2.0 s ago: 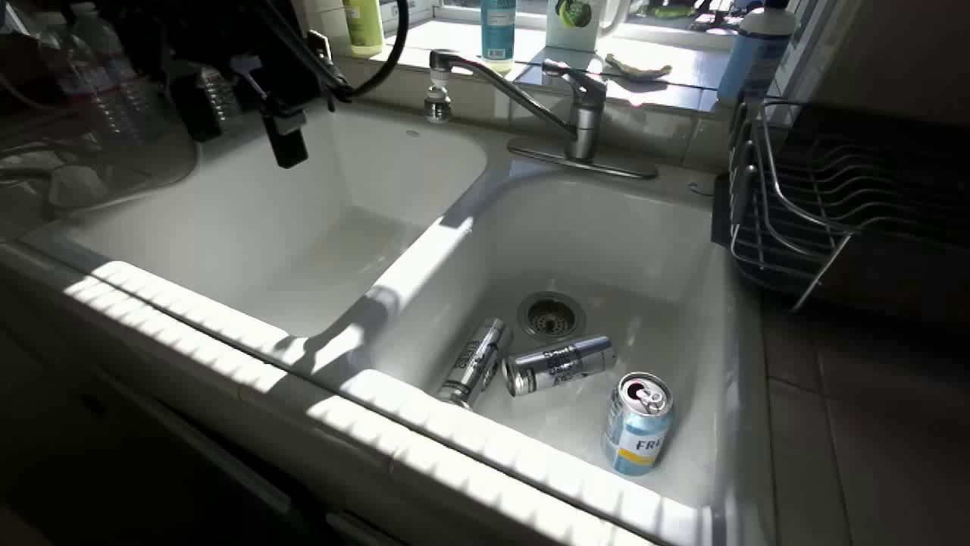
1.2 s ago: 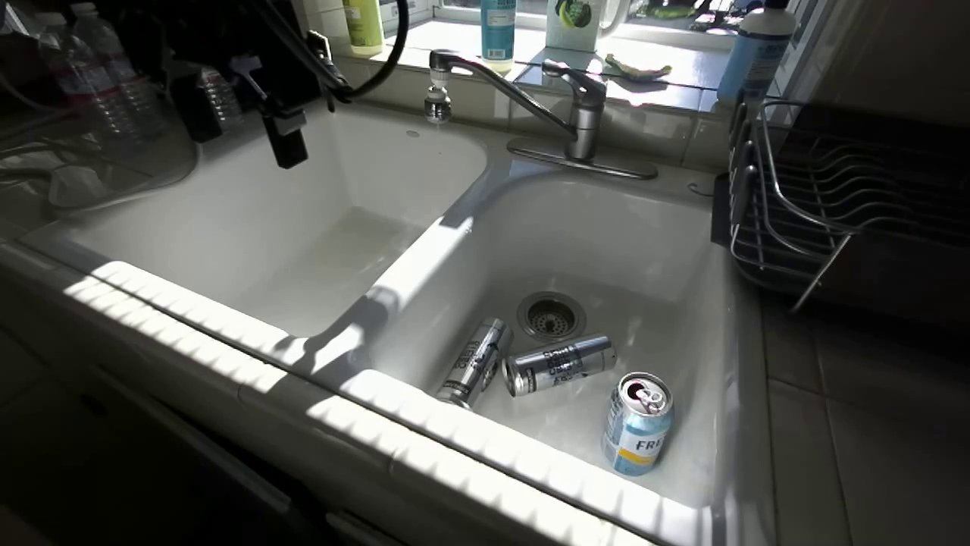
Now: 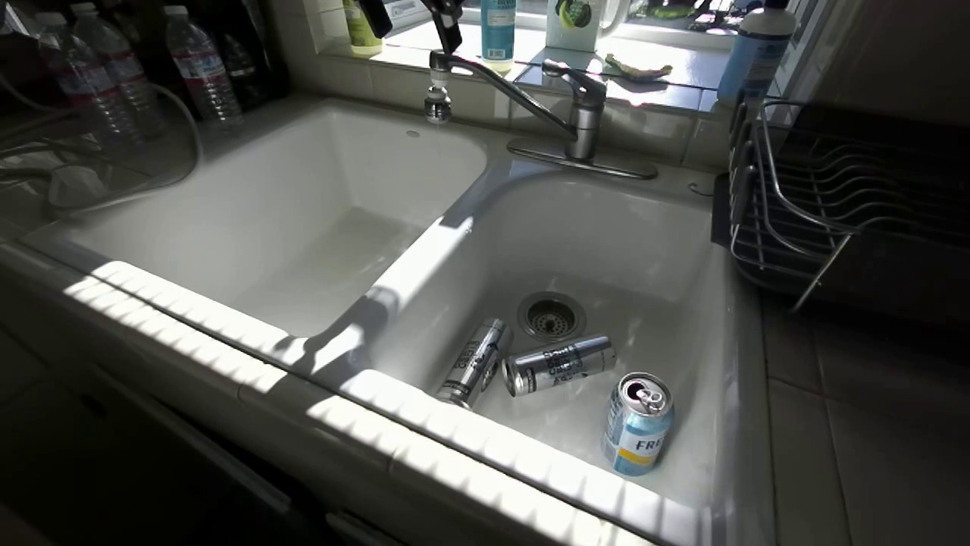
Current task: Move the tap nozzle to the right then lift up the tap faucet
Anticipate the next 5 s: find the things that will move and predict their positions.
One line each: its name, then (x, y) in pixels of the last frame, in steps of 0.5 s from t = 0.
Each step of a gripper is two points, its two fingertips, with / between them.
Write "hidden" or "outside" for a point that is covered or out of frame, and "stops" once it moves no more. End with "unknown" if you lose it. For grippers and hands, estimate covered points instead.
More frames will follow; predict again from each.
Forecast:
black robot gripper: (382, 33)/(453, 49) (390, 24)/(459, 39) (399, 14)/(449, 29) (422, 28)/(443, 34) (433, 43)/(441, 45) (433, 56)/(441, 58) (432, 62)/(440, 64) (431, 63)/(439, 65) (434, 67)/(442, 69) (443, 73)/(451, 75) (460, 82)/(467, 84)

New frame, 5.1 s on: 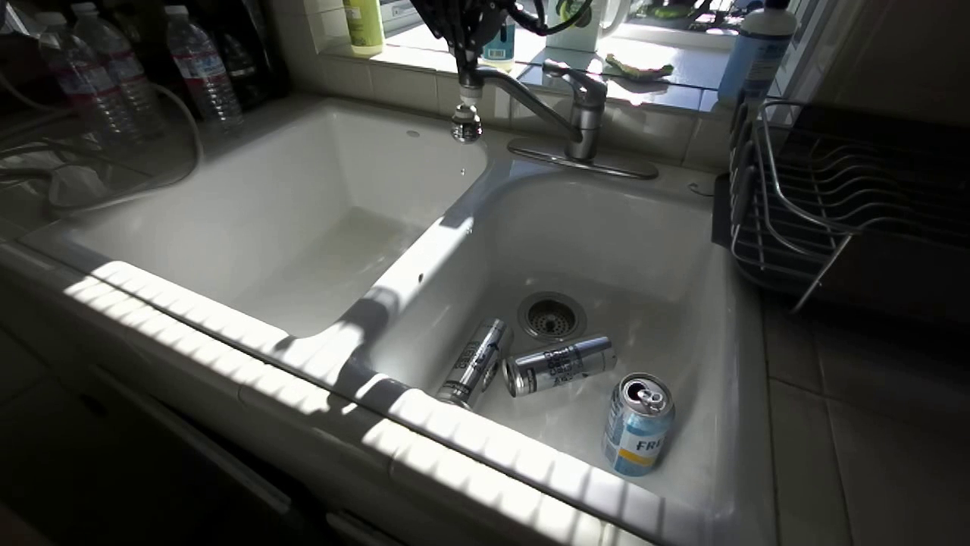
chrome tap spout: (509, 99) (526, 107) (549, 115) (572, 122) (586, 124) stops
black robot gripper: (462, 83)/(470, 85) (488, 92)/(497, 93) (519, 100)/(528, 101) (548, 110)/(558, 109) (559, 113)/(572, 113) (558, 111)/(573, 112) outside (587, 47)/(593, 42) (583, 71)/(589, 66) (578, 94)/(584, 89) (576, 96)/(582, 91)

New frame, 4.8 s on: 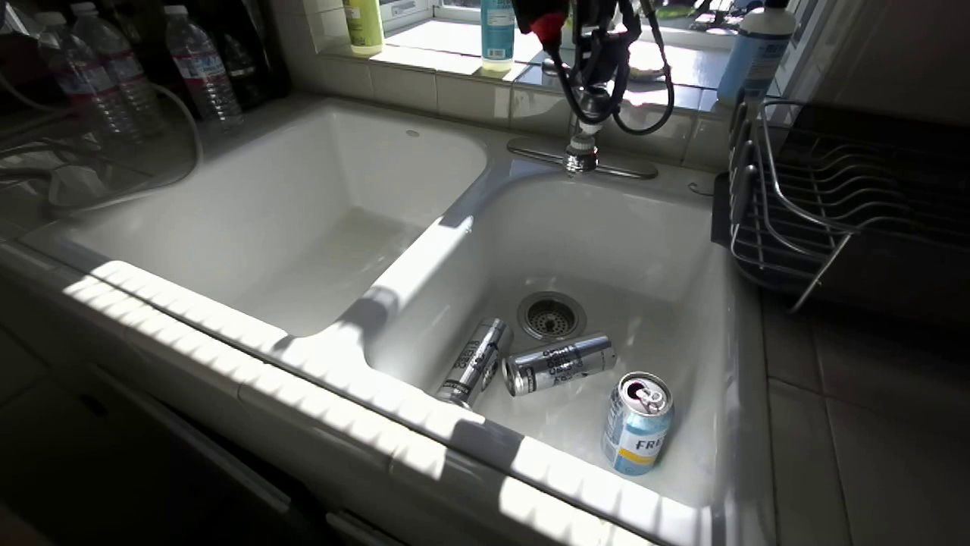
black robot gripper: (577, 99)/(584, 94) (575, 91)/(581, 87) (565, 63)/(571, 58) (558, 45)/(564, 41) (559, 54)/(566, 50) (561, 63)/(567, 59) (567, 78)/(573, 74) stops

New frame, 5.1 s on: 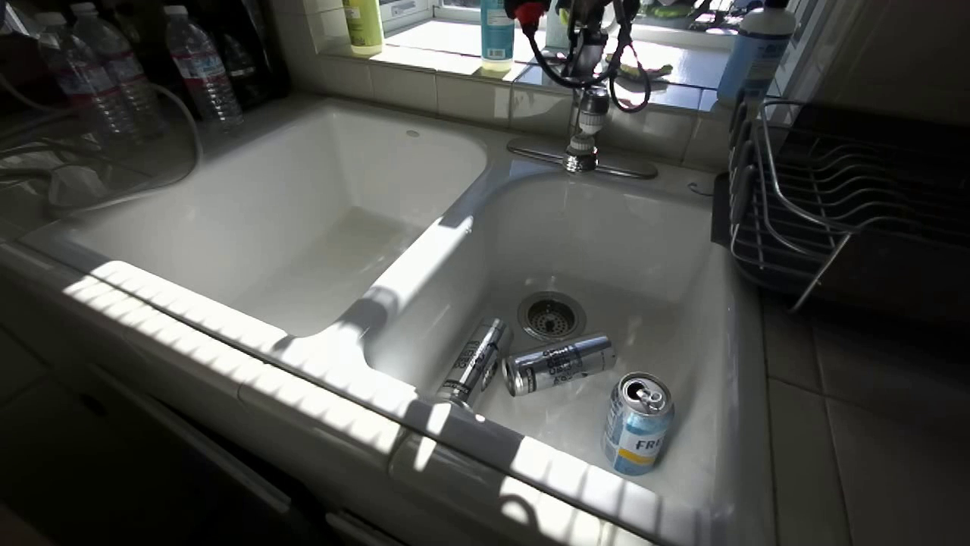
chrome tap lever: (577, 79) (579, 71) (579, 65) (579, 65) (580, 62) stops
slim silver can: (558, 364) (558, 364) (558, 364) (558, 364) (558, 364) (558, 364) (558, 364) (562, 373) (566, 382) stops
black robot gripper: (573, 76)/(579, 71) (575, 66)/(581, 61) (577, 58)/(584, 53) (577, 56)/(584, 51) (577, 50)/(584, 45) (579, 47)/(585, 42) (584, 39)/(590, 35) outside outside outside outside

